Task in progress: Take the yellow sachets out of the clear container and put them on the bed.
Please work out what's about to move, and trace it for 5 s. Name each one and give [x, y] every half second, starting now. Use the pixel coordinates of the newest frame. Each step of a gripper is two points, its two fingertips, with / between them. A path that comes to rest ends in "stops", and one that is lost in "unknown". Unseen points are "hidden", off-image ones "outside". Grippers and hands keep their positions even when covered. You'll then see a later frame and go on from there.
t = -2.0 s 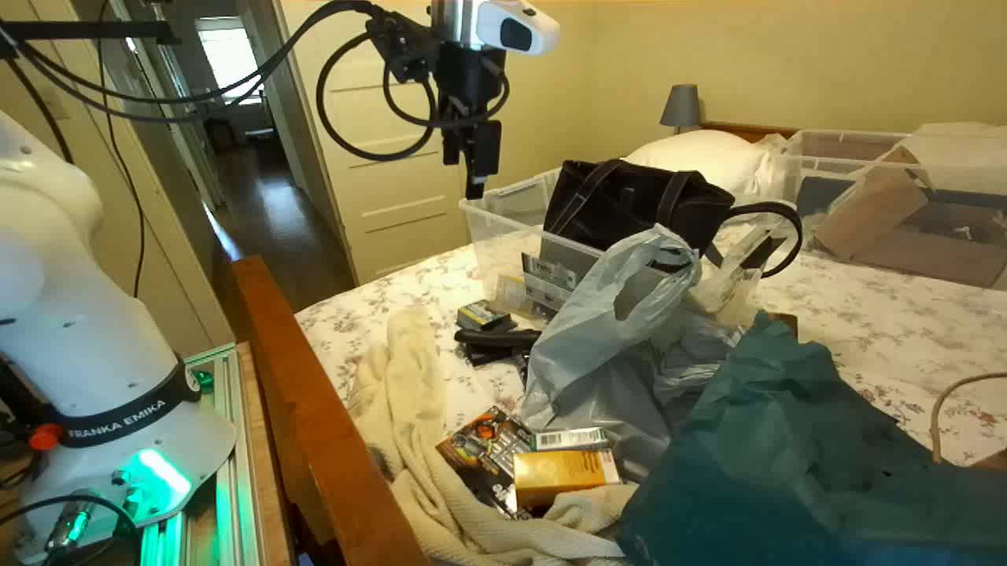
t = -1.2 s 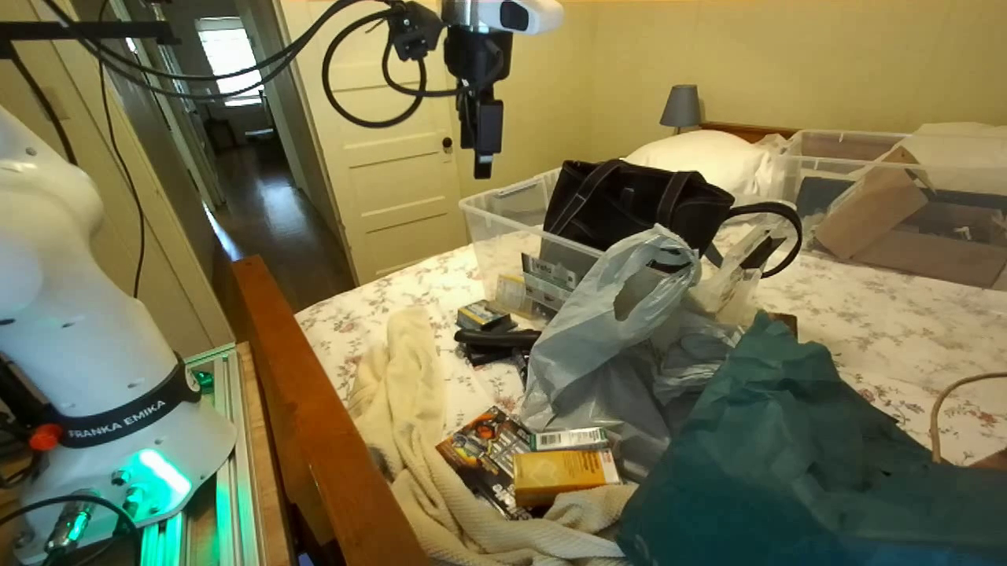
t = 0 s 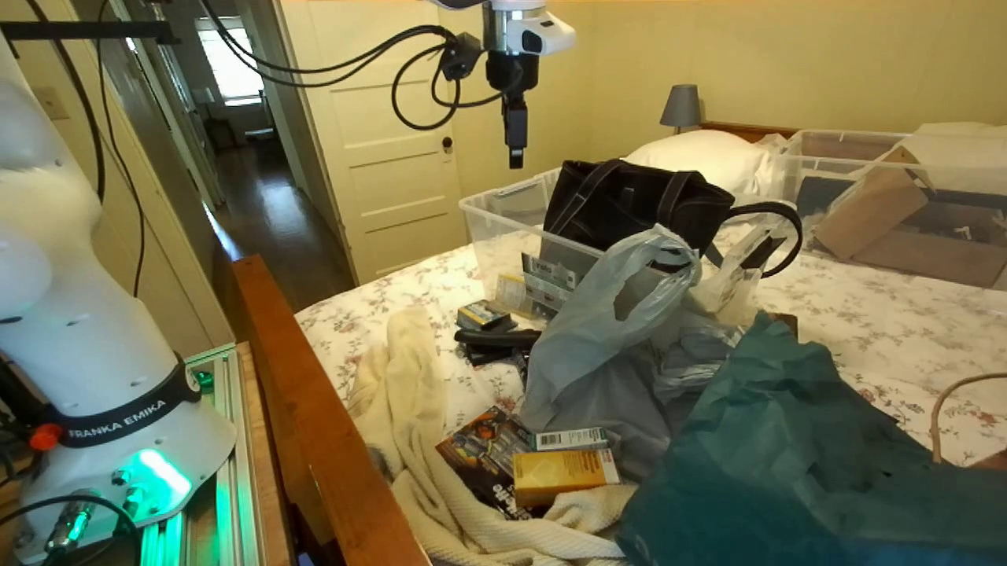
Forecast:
gripper: [517, 168]/[513, 146] [510, 185]/[509, 164] [507, 207]/[508, 188] [515, 218]/[515, 199] [513, 234]/[513, 215] [519, 244]/[520, 226] [516, 256]/[516, 241] [514, 263]/[514, 249] [514, 275]/[516, 261] [515, 279]/[520, 266] [517, 281]/[523, 271]

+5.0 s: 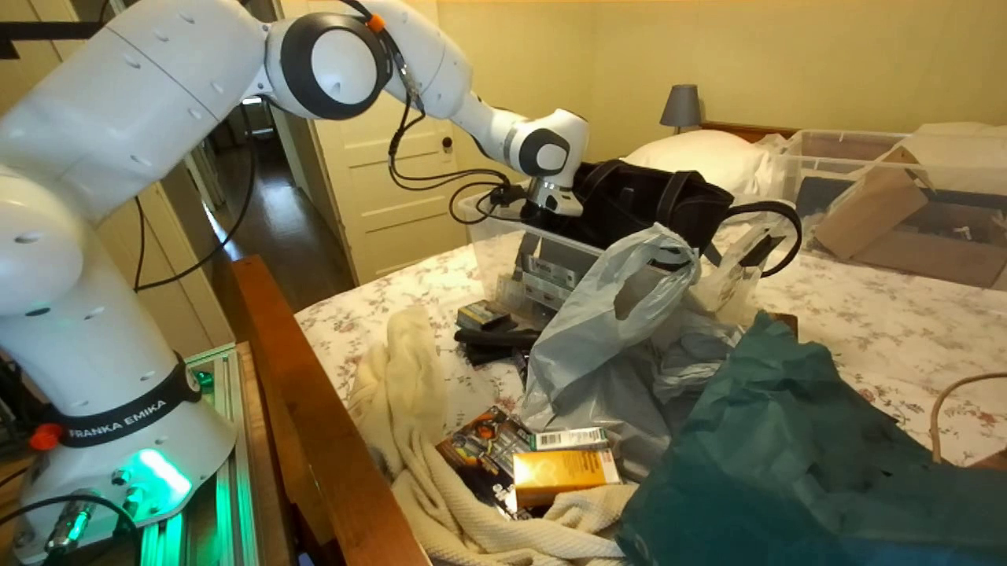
yellow sachet pack: [518, 296] [518, 296] [518, 296] [516, 296] [515, 296] [521, 280] [533, 253] [551, 223] [560, 196] [536, 174] [504, 165]
gripper: [517, 281]/[523, 271] [520, 282]/[530, 272] [517, 287]/[532, 281] [519, 291]/[527, 287] [522, 290]/[525, 289] [528, 276]/[529, 276] [541, 250]/[542, 249] [560, 215]/[561, 214] [563, 184]/[564, 183] [540, 165]/[540, 164] [505, 153]/[505, 152]

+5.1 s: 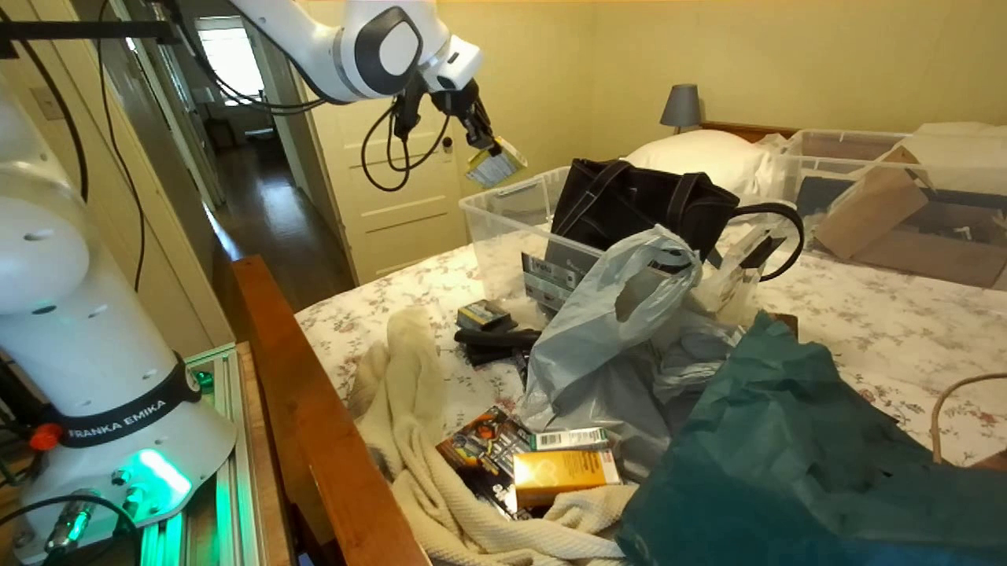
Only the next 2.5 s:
yellow sachet pack: [496, 164] [454, 169] [433, 188] [423, 203] [405, 219] [413, 286]
gripper: [496, 153]/[496, 152] [453, 153]/[453, 152] [442, 181]/[442, 180] [432, 195]/[431, 194] [416, 208]/[416, 207] [425, 217]/[415, 208]

